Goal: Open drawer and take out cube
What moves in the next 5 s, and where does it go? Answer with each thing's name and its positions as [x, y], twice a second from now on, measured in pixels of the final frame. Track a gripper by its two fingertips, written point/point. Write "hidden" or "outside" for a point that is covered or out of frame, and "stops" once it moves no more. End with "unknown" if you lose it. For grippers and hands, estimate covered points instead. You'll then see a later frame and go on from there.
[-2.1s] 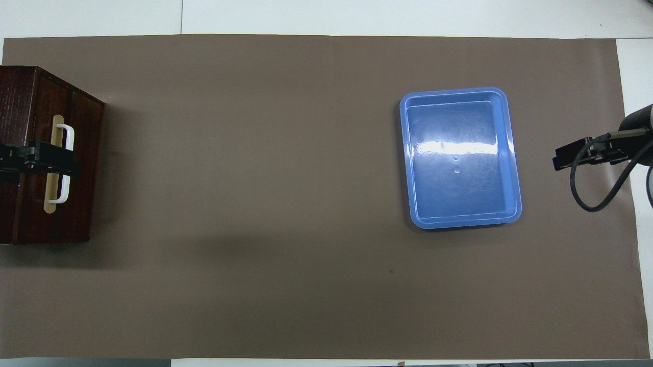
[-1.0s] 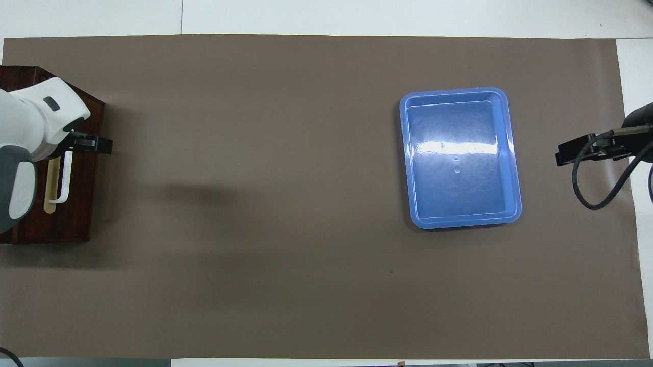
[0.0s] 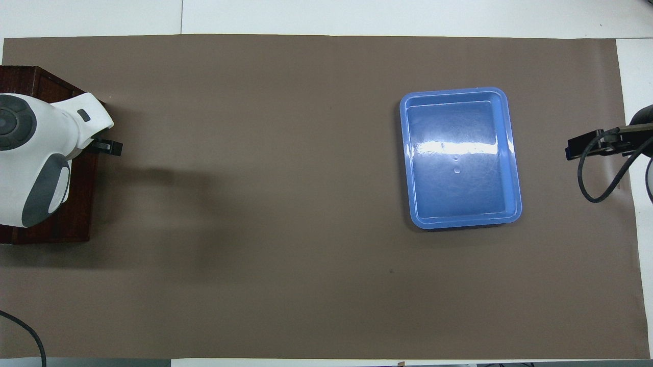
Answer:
wooden drawer with white handle: [51, 157] [58, 157] [82, 156] [88, 156] stops
yellow cube: hidden hidden hidden hidden [107, 166] [107, 166] [107, 166] [93, 160] [154, 156] [221, 147] [285, 167]
robot's left gripper: [110, 146]/[64, 138] [123, 151]/[79, 145] [200, 149]/[159, 146] [192, 140]/[149, 139] [109, 114]/[64, 130] [121, 135]/[83, 156] [121, 150]/[96, 164] [99, 142]/[74, 156] [175, 139]/[160, 165] [252, 145]/[250, 173] [278, 159]/[279, 184]
robot's right gripper: [623, 150]/[570, 153] [615, 149]/[568, 150] [611, 157]/[566, 156] [611, 161]/[567, 159] [608, 162]/[563, 159] [580, 173]/[539, 161] [536, 191]/[502, 166] [471, 203]/[448, 165] [414, 207]/[401, 165] [369, 211]/[360, 168] [348, 215]/[341, 174]

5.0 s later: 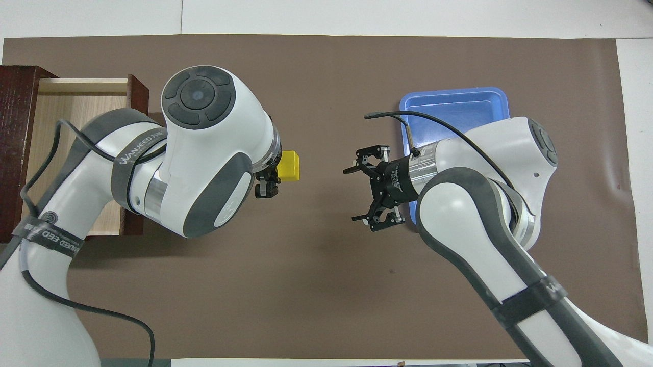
wooden drawer with white handle: [88, 156] [88, 156] [88, 156] [88, 156] [88, 156] [88, 156] [88, 156] [87, 156] [80, 157] [62, 156] [51, 155]
yellow cube: [285, 166] [302, 186] [308, 189] [310, 190] [310, 190] [309, 187] [320, 180] [387, 151] [453, 147] [461, 156] [461, 164]
robot's left gripper: [277, 158]/[278, 183] [292, 175]/[295, 199] [298, 178]/[302, 201] [298, 177]/[302, 201] [298, 179]/[303, 202] [298, 178]/[302, 201] [230, 137]/[240, 177] [159, 121]/[159, 161] [132, 119]/[127, 160] [56, 116]/[48, 157] [67, 114]/[57, 155]
robot's right gripper: [349, 216]/[341, 175] [327, 209]/[321, 169] [319, 213]/[311, 173] [316, 213]/[308, 177] [315, 203]/[311, 179] [315, 202]/[310, 178] [321, 196]/[316, 172] [395, 159]/[392, 135] [455, 160]/[452, 138] [460, 172]/[458, 152] [462, 178]/[458, 152]

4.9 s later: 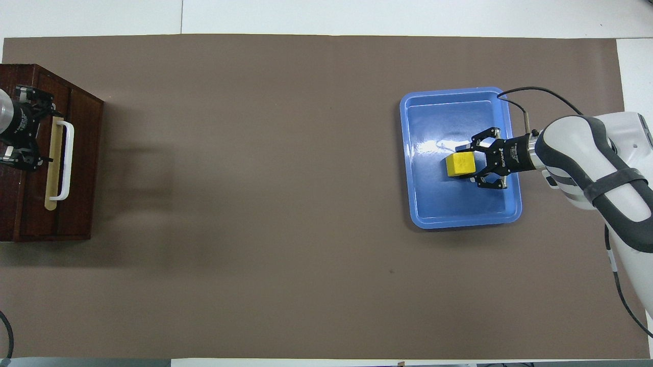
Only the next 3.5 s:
robot's left gripper: [58, 115]/[48, 156] [108, 100]/[86, 140] [96, 145]/[44, 168] [109, 169]/[56, 178] [93, 171]/[38, 178] [80, 170]/[25, 176] stops
robot's right gripper: [461, 176]/[458, 154] [464, 180]/[458, 145] [486, 169]/[472, 131] [513, 167]/[479, 134] [591, 160]/[538, 161] [624, 174]/[569, 183] [624, 169]/[568, 175] [623, 168]/[568, 175]

